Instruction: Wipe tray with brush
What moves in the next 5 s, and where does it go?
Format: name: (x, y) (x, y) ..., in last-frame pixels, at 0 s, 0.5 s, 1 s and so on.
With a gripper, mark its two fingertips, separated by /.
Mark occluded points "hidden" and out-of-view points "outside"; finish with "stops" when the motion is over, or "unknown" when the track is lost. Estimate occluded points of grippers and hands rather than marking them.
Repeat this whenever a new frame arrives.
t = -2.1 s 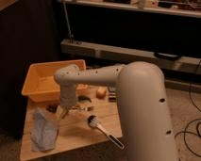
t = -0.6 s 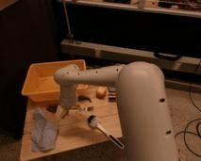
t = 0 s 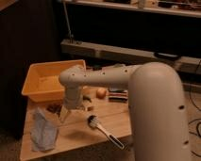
robot's right gripper: (62, 121)/(81, 109) (77, 124)/(95, 110) (78, 124)/(95, 110) (80, 122)/(98, 108) (101, 122)/(118, 108) (109, 128)/(126, 116) (106, 136)/(122, 122) (102, 132)/(117, 118) (99, 130)/(113, 116) (97, 132)/(111, 117) (97, 136)/(110, 120)

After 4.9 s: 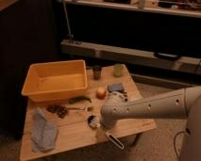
white dish brush with black bristles: (105, 131) (105, 131) (105, 131) (106, 131) (106, 131) (105, 126) (105, 118) (99, 99) (90, 85) (83, 81) (76, 81)
robot's right gripper: (97, 135)/(111, 120) (96, 138)/(109, 122) (98, 137)/(109, 123) (102, 131)/(106, 127) (104, 130)/(105, 129) (102, 126)/(103, 125) (101, 115)/(102, 114) (97, 101)/(98, 100) (89, 86)/(89, 85) (83, 81)/(83, 80) (78, 81)/(79, 81)

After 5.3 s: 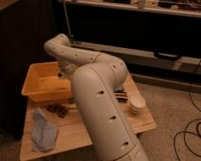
white dish brush with black bristles: (72, 80) (65, 80) (62, 77) (62, 77) (62, 76) (65, 74) (71, 79) (71, 87) (64, 88) (63, 80) (70, 76)
robot's right gripper: (73, 81)/(74, 80) (67, 81)/(67, 80) (63, 81)/(64, 80) (63, 82)/(63, 81) (63, 81)/(63, 80) (65, 78)/(65, 77) (72, 81)/(72, 81) (73, 94)/(74, 93) (63, 91)/(63, 90) (59, 81)/(59, 81) (69, 78)/(70, 77)

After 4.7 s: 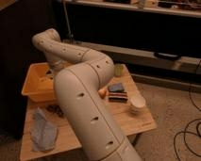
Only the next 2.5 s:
white dish brush with black bristles: (63, 76) (74, 75) (82, 80) (86, 87) (73, 91) (61, 85)
robot's right gripper: (62, 79)/(63, 79) (73, 78)/(73, 77) (81, 82)/(81, 81) (86, 89)/(86, 88) (71, 94)/(72, 93) (56, 90)/(57, 89)

